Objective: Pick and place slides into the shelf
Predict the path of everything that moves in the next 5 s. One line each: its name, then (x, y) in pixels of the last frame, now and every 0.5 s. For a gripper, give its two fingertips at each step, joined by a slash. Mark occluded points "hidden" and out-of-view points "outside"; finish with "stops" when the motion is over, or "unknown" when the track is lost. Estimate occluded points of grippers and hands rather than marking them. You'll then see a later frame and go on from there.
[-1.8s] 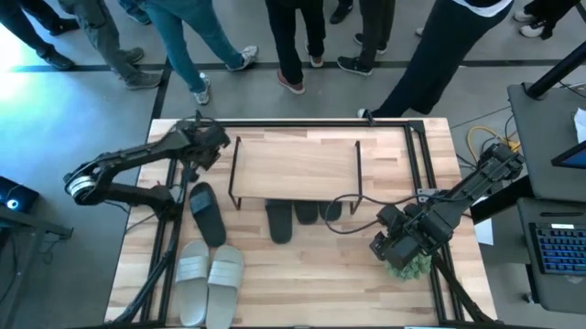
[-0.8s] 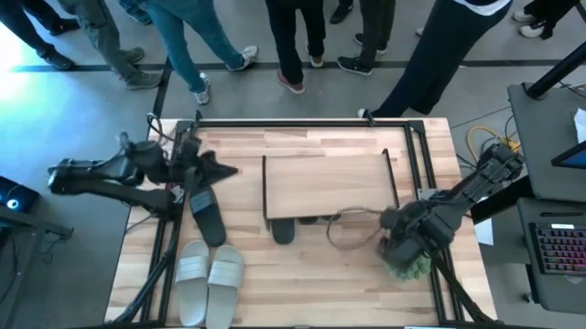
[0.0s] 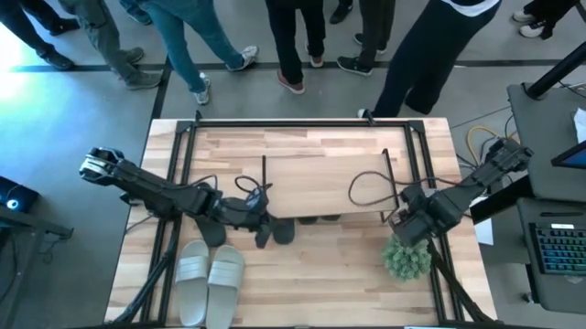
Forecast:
wooden shelf with black frame: (329, 186) (327, 184) (322, 181) (316, 179) (311, 178) stops
robot's left gripper: (285, 223)/(285, 223) (275, 214)/(275, 215) (272, 206)/(272, 206) (262, 206)/(262, 206) (259, 215)/(259, 215) (259, 198)/(259, 198) (251, 242)/(251, 242) (238, 226)/(238, 226) (222, 187)/(223, 188) (234, 175)/(241, 177) (239, 169)/(247, 171)
robot's right gripper: (406, 216)/(416, 211) (399, 206)/(410, 201) (392, 202)/(403, 197) (385, 201)/(395, 197) (376, 194)/(386, 188) (377, 189)/(387, 184) (358, 234)/(365, 225) (369, 235)/(379, 228) (385, 212)/(396, 208) stops

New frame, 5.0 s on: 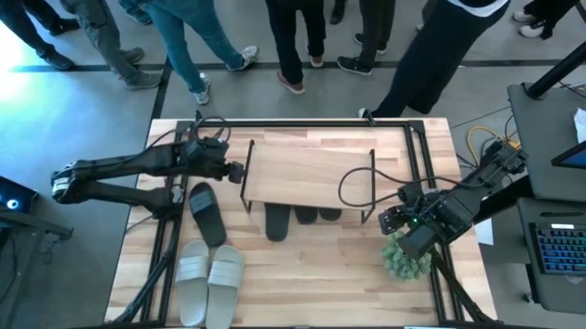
wooden shelf with black frame: (309, 177) (305, 182) (300, 187) (297, 191) (299, 193) (299, 194) (298, 194) stops
robot's left gripper: (239, 169)/(247, 171) (247, 168)/(253, 170) (247, 169)/(248, 169) (239, 169)/(240, 169) (241, 171)/(242, 171) (241, 172)/(241, 172) (241, 175)/(242, 175) (240, 180)/(241, 180) (236, 182)/(241, 183) (234, 184)/(241, 186) (228, 182)/(234, 183)
robot's right gripper: (386, 211)/(396, 207) (386, 211)/(396, 207) (386, 209)/(397, 206) (379, 204)/(390, 201) (372, 197)/(382, 194) (369, 193)/(376, 191) (365, 186)/(371, 184) (360, 182)/(364, 181) (357, 176)/(363, 175) (352, 168)/(359, 166) (347, 169)/(354, 167)

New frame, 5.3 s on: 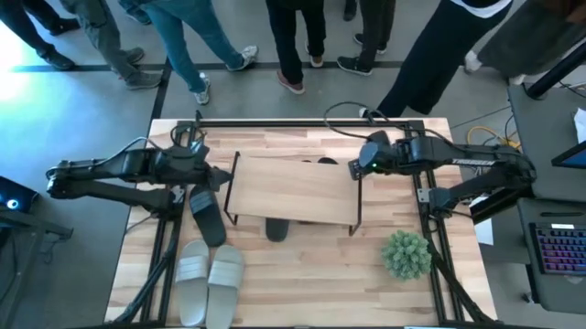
white slide sandal: (224, 287) (224, 287) (224, 287) (224, 287) (224, 287) (224, 287) (224, 287) (224, 287) (224, 287) (225, 286) (235, 295)
robot's left gripper: (228, 173)/(233, 175) (235, 175)/(237, 175) (232, 173)/(233, 174) (232, 174)/(233, 175) (231, 176)/(232, 177) (230, 223)/(230, 223) (207, 259)/(209, 267) (219, 283)/(221, 295) (222, 275)/(224, 286) (223, 268)/(224, 273) (232, 288)/(232, 288)
robot's right gripper: (360, 161)/(366, 159) (371, 168)/(373, 168) (362, 168)/(363, 168) (357, 165)/(359, 165) (361, 151)/(363, 150) (363, 174)/(365, 172) (373, 207)/(381, 198) (380, 220)/(390, 206) stops

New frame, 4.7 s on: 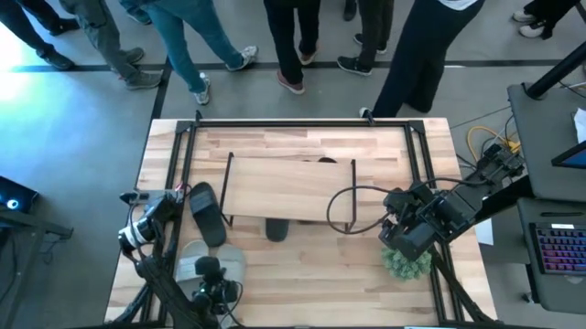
white slide sandal: (226, 286) (241, 301) (268, 236) (274, 215) (295, 199) (306, 189) stops
robot's left gripper: (225, 270)/(225, 271) (240, 280)/(240, 280) (264, 214)/(264, 214) (268, 195)/(268, 195) (290, 173)/(290, 173) (302, 166)/(302, 166) (302, 163)/(302, 163) (303, 167)/(305, 174) (304, 170)/(306, 178) (302, 172)/(305, 181) (273, 208)/(274, 212)
robot's right gripper: (380, 219)/(390, 205) (380, 219)/(390, 205) (380, 219)/(390, 206) (380, 218)/(390, 205) (385, 211)/(395, 199) (390, 200)/(399, 189) (389, 201)/(398, 190) (389, 202)/(398, 190) (389, 202)/(398, 190) (386, 212)/(395, 201) (355, 240)/(357, 236)

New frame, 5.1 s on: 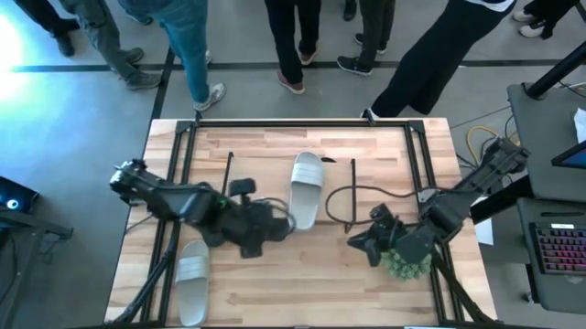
white slide sandal: (192, 282) (192, 282) (192, 282) (192, 282) (192, 282) (192, 282) (192, 282) (193, 282) (194, 280) (196, 287) (215, 302)
robot's left gripper: (266, 215)/(266, 216) (245, 225)/(245, 225) (241, 232)/(241, 232) (239, 237)/(239, 237) (230, 249)/(230, 249) (187, 275)/(188, 282) (191, 280)/(196, 293) (191, 272)/(197, 283) (189, 263)/(193, 269) (192, 270)/(192, 270) (216, 288)/(216, 288)
robot's right gripper: (347, 242)/(349, 240) (322, 248)/(322, 248) (303, 240)/(303, 240) (305, 230)/(305, 230) (308, 229)/(308, 229) (329, 243)/(331, 240) (343, 252)/(347, 241) (345, 250)/(350, 238) (346, 249)/(351, 237) (348, 247)/(353, 235) (355, 232)/(359, 220)

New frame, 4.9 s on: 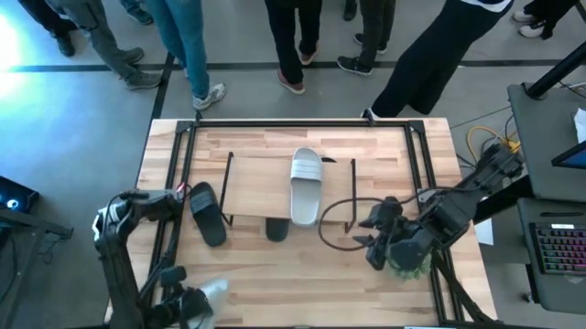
white slide sandal: (203, 316) (264, 245) (268, 190) (270, 190) (273, 188) (274, 189) stops
robot's left gripper: (203, 294)/(203, 294) (262, 227)/(262, 227) (264, 172)/(264, 172) (268, 171)/(268, 171) (272, 168)/(272, 168) (274, 166)/(274, 166) (276, 171)/(277, 176) (274, 176)/(276, 182) (273, 171)/(274, 177) (274, 173)/(276, 184) (270, 200)/(273, 212)
robot's right gripper: (354, 236)/(358, 225) (356, 228)/(361, 216) (358, 226)/(362, 216) (360, 224)/(364, 215) stops

